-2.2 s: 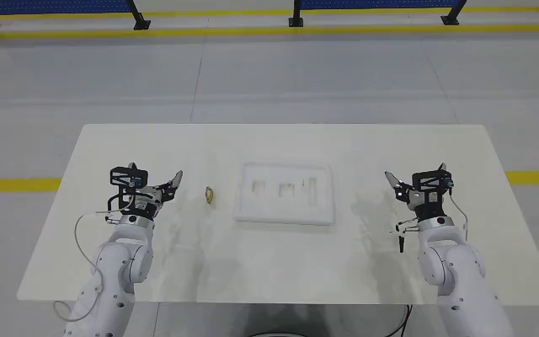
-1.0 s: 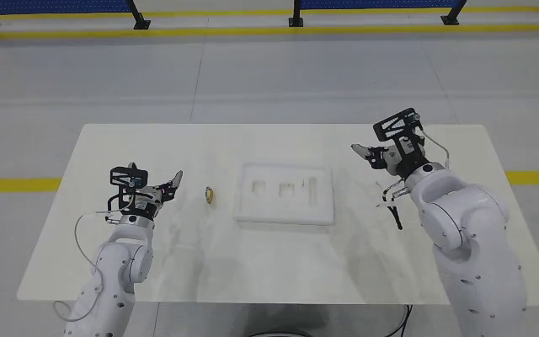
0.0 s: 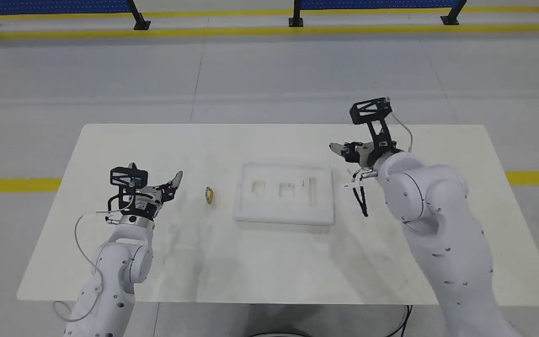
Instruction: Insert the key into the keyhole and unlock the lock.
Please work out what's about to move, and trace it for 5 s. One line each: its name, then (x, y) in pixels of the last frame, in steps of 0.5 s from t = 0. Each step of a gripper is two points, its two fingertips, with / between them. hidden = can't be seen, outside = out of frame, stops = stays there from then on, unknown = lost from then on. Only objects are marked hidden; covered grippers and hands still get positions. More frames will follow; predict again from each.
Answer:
robot's right gripper: (331, 146)/(384, 134) (314, 168)/(362, 154) (311, 167)/(360, 154) (292, 165)/(339, 169) (287, 170)/(332, 174) (289, 171)/(336, 171) (296, 176)/(329, 175) (295, 177)/(316, 178) (295, 180)/(312, 181) (297, 181)/(308, 181) (304, 181)/(305, 181)

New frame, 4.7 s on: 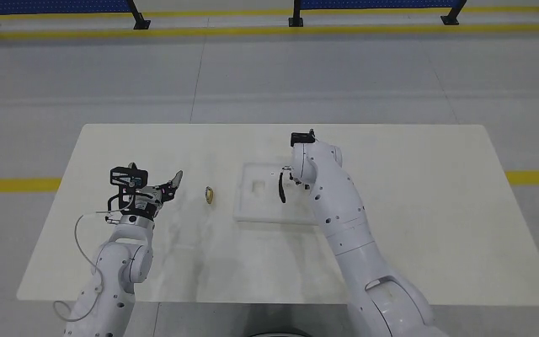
small silver key: hidden hidden (306, 156) (315, 162) (326, 167) stops
robot's left gripper: (132, 162)/(186, 171) (132, 162)/(186, 171) (132, 162)/(186, 171) (132, 162)/(186, 171) (144, 157)/(197, 171) (177, 165)/(221, 190) (179, 163)/(223, 187) (182, 170)/(223, 188) (185, 180)/(219, 194) (197, 186)/(209, 191) (206, 189)/(207, 190)
robot's right gripper: (299, 180)/(307, 180) (305, 181)/(305, 181) (305, 170)/(305, 170) (309, 164)/(310, 165) (332, 165)/(331, 165) stops

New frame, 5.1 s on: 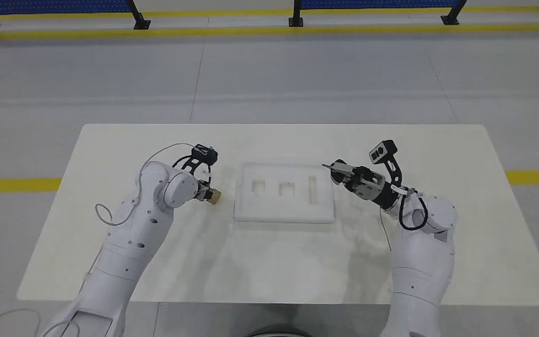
brass padlock: (212, 195) (230, 188) (259, 198) (259, 198) (270, 193) (282, 191) stops
small silver key: (328, 167) (328, 167) (328, 167) (327, 172) (325, 185) (315, 198) (310, 196) (304, 194) (301, 194) stops
robot's left gripper: (207, 190)/(208, 190) (227, 183)/(227, 183) (257, 194)/(257, 194) (257, 194)/(257, 194) (270, 188)/(271, 188) (280, 187)/(281, 187) stops
robot's right gripper: (331, 165)/(331, 165) (331, 165)/(331, 165) (331, 165)/(331, 165) (329, 164)/(329, 165) (330, 184)/(330, 184) (318, 198)/(318, 198) (315, 194)/(315, 194) (306, 192)/(306, 192) (304, 191)/(304, 191) stops

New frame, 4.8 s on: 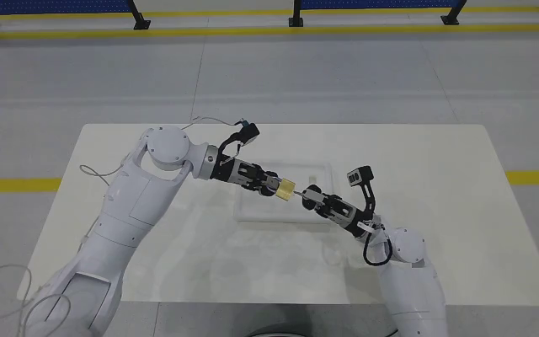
robot's right gripper: (303, 192)/(303, 192) (301, 192)/(300, 192) (299, 194)/(299, 194) (297, 196)/(297, 196) (298, 195)/(298, 195) (299, 195)/(297, 196) (301, 192)/(299, 194) (299, 195)/(299, 195) (296, 197)/(296, 197) (298, 195)/(295, 198) (295, 200)/(295, 200)

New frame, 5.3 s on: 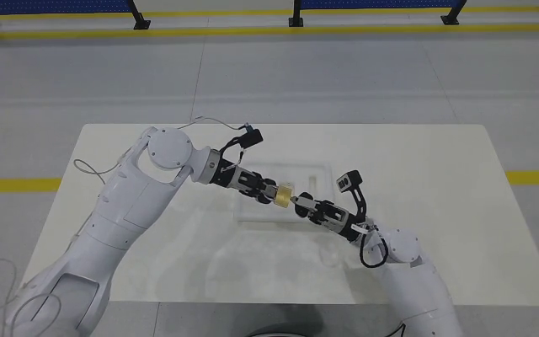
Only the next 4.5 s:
brass padlock: (280, 195) (279, 195) (279, 194) (279, 192) (279, 192) (278, 188) (267, 171) (249, 145) (237, 133) (237, 133)
small silver key: (290, 199) (288, 197) (289, 196) (290, 195) (289, 195) (288, 190) (277, 174) (260, 144) (248, 130) (248, 130)
robot's left gripper: (277, 193)/(278, 193) (277, 193)/(277, 194) (277, 192)/(277, 192) (276, 191)/(277, 191) (276, 191)/(276, 191) (275, 188)/(275, 188) (264, 168)/(265, 168) (238, 135)/(238, 135) (234, 132)/(234, 132) (234, 132)/(234, 132)
robot's right gripper: (295, 199)/(295, 199) (291, 196)/(291, 197) (292, 196)/(291, 196) (292, 193)/(292, 194) (290, 195)/(290, 195) (299, 179)/(290, 194) (345, 154)/(305, 191) (369, 144)/(333, 164) (372, 140)/(337, 160) (372, 140)/(337, 160)

